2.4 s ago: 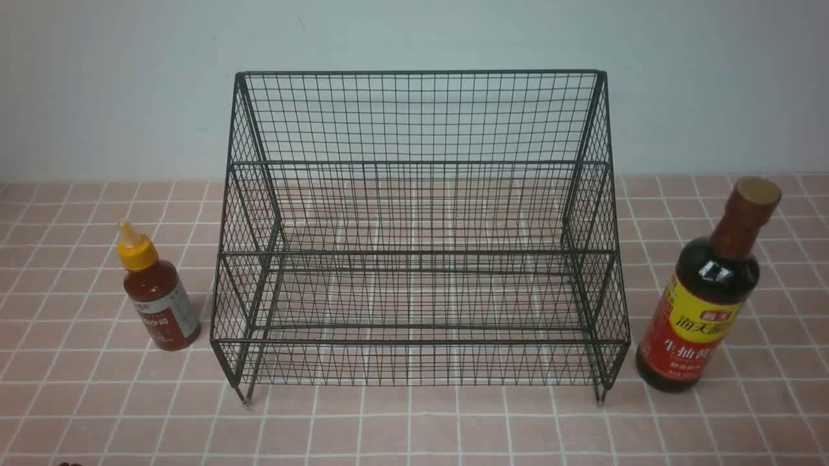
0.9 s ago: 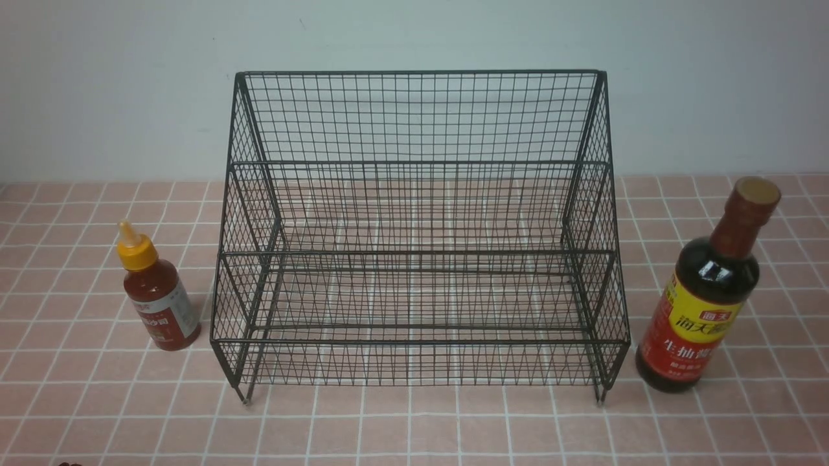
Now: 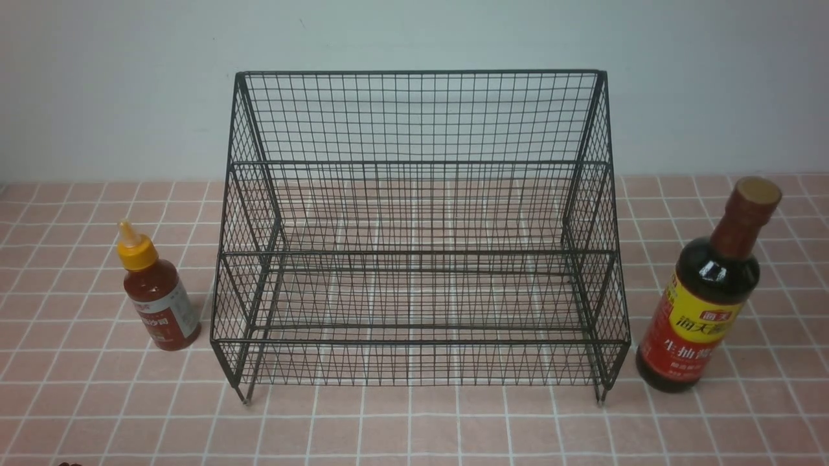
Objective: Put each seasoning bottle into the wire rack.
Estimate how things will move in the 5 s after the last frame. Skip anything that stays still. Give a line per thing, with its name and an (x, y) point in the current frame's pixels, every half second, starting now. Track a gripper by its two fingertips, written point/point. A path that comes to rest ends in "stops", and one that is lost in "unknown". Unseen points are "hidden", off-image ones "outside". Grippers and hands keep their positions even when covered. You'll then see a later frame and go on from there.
dark soy sauce bottle: (705, 295) (705, 295) (708, 295) (717, 263) (712, 114) (640, 104) (573, 109) (571, 129) (558, 158) (535, 191) (527, 204)
robot's right gripper: outside (739, 131)/(792, 134) (695, 184)/(742, 183) (730, 153)/(764, 147) outside outside outside outside (501, 46)/(519, 34) (486, 89)/(501, 79) (484, 111)/(498, 98)

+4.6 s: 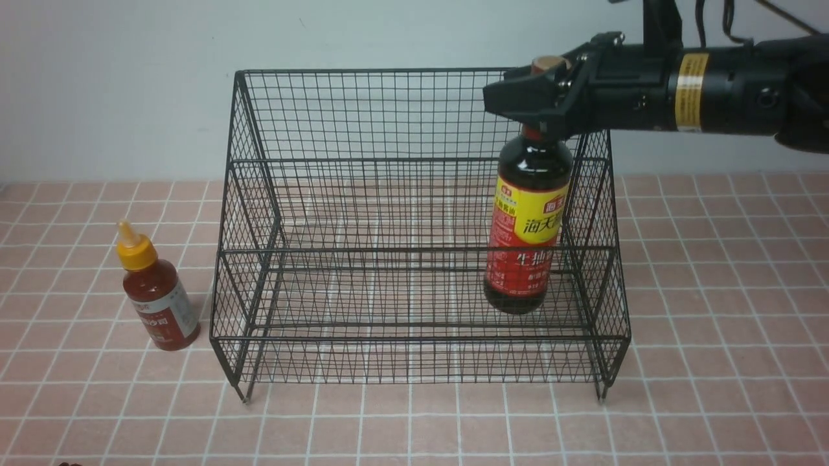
dark soy sauce bottle: (530, 198) (527, 205) (523, 212) stops
robot's right gripper: (485, 92)/(500, 82) (483, 115)/(497, 101) (474, 98)/(494, 80) outside outside outside outside outside outside outside outside

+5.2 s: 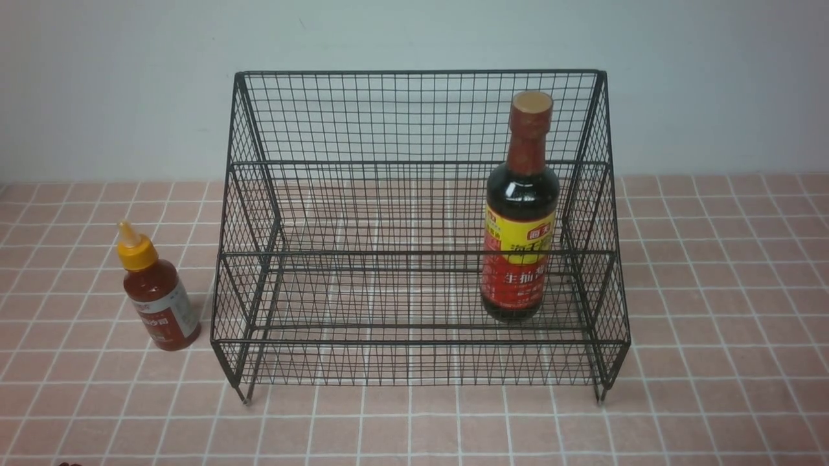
red sauce bottle with yellow cap: (158, 294) (158, 294) (158, 294) (158, 294) (158, 294) (158, 294) (158, 293) (158, 291) (147, 277) (122, 244) (147, 240)
robot's left gripper: outside outside (0, 389)/(0, 389) outside (70, 235)/(70, 235) (96, 191)/(122, 189) (95, 215)/(132, 206) (111, 226)/(146, 219) (126, 217)/(140, 216) (50, 129)/(69, 130) (129, 138)/(145, 138)

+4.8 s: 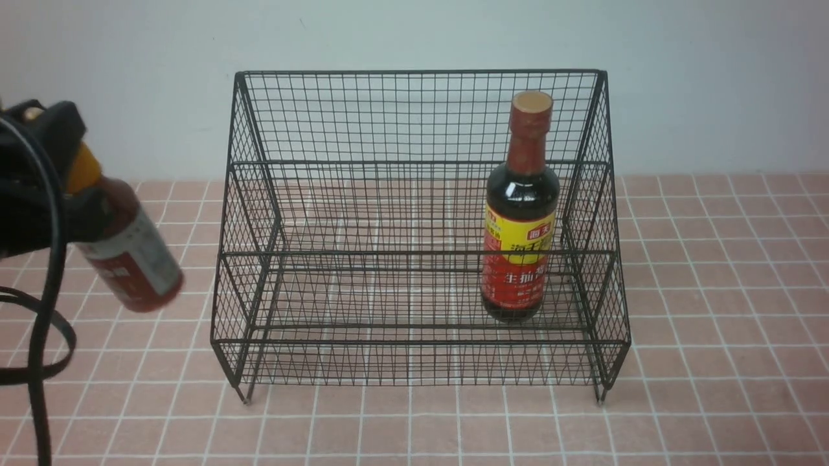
red sauce bottle with yellow cap: (115, 228) (194, 259) (261, 288) (275, 308) (277, 309) stops
robot's left gripper: (56, 113)/(75, 114) (200, 156)/(214, 157) (240, 191)/(254, 192) (246, 216)/(273, 217) (221, 193)/(265, 194) (127, 235)/(131, 235) outside outside (11, 414)/(11, 414) outside outside

